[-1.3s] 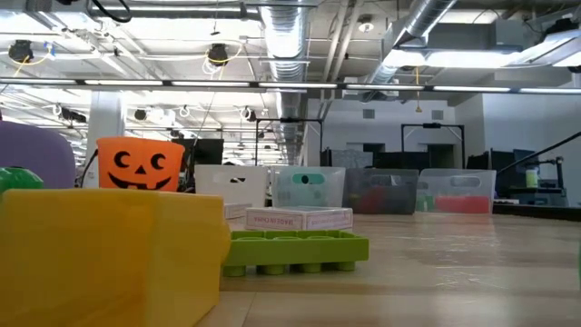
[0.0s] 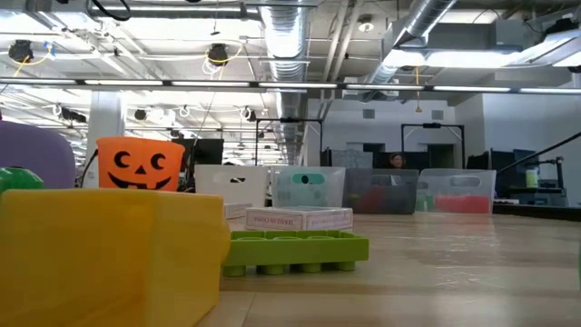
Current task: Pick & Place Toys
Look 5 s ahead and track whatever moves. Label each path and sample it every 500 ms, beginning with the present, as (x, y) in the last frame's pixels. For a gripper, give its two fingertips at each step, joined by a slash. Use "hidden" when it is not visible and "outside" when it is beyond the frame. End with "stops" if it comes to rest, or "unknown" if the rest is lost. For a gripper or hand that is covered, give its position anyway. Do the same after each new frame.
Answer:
small lime toy block: hidden hidden hidden (335, 20) (369, 103) (393, 184) (385, 196) stops
robot's left gripper: outside outside outside outside outside outside outside outside outside outside (94, 77)/outside
robot's right gripper: outside outside outside (343, 14)/(343, 14) (365, 82)/(365, 82) (362, 88)/(373, 90) (334, 25)/(344, 40) outside outside outside outside

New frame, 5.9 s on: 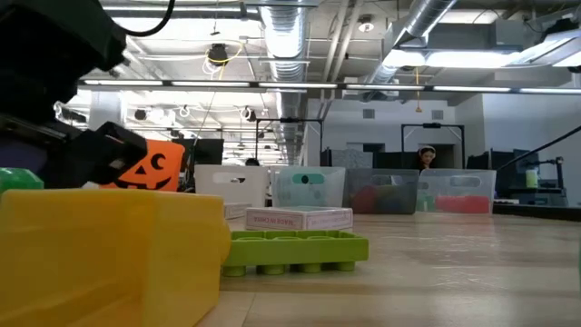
robot's left gripper: (30, 250)/outside outside outside outside outside outside outside outside outside outside outside

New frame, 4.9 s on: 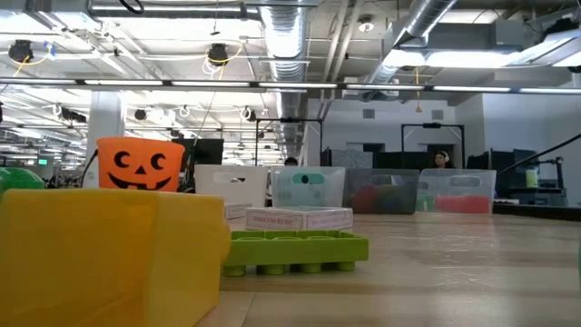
red toy block: hidden hidden hidden hidden hidden (442, 113) (436, 176) (434, 201) stops
robot's right gripper: outside outside outside outside (445, 40)/(455, 40) (445, 128)/(457, 129) (430, 152)/(445, 154) (383, 66)/(390, 77) (375, 22)/(382, 40) outside/(370, 23) outside

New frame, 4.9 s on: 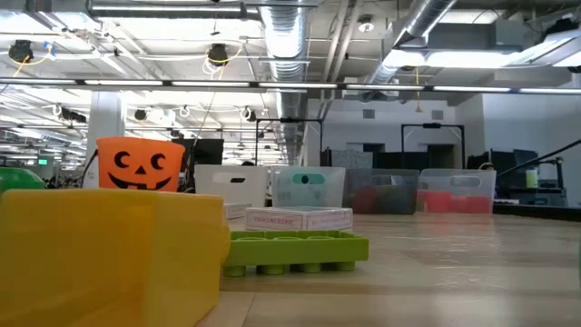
yellow toy block: (111, 261) (111, 261) (111, 261) (111, 261) (111, 261) (111, 261) (127, 261) (191, 262) (223, 262) stops
green toy block: (15, 209) (15, 209) (15, 209) (15, 209) (15, 209) (15, 209) (17, 223) (13, 168) hidden hidden hidden
robot's left gripper: outside (101, 18)/outside (43, 160)/outside (81, 190)/outside (79, 217)/outside (86, 218)/outside (64, 312)/outside outside (174, 4)/outside outside outside

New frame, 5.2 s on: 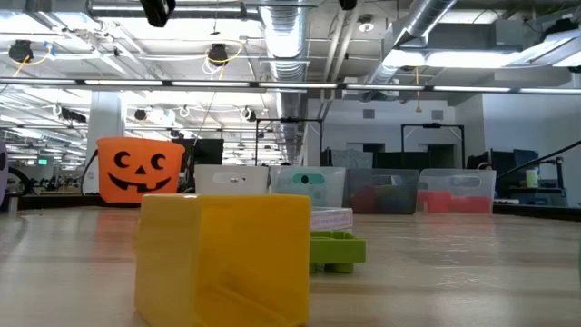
robot's right gripper: outside outside outside outside outside outside outside outside outside (298, 4)/(304, 19) (400, 70)/(410, 71)

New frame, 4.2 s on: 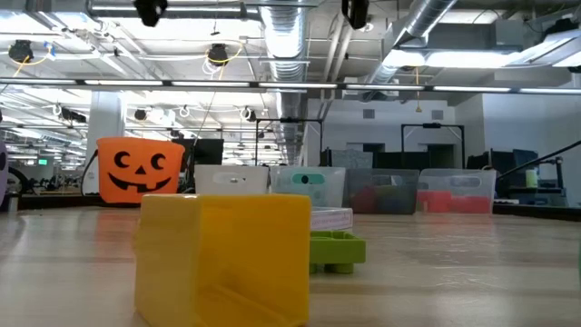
green toy block: hidden hidden hidden (458, 144) (451, 165) (445, 186) (443, 194) stops
robot's left gripper: outside outside (214, 1)/outside outside outside outside (220, 63)/(202, 25) outside outside outside outside
robot's right gripper: outside (336, 47)/(345, 54) (435, 81)/(447, 80) (453, 128)/(468, 126) (443, 131)/(474, 128) (368, 74)/(391, 95) (343, 43)/(364, 84) outside/(333, 47) outside outside outside

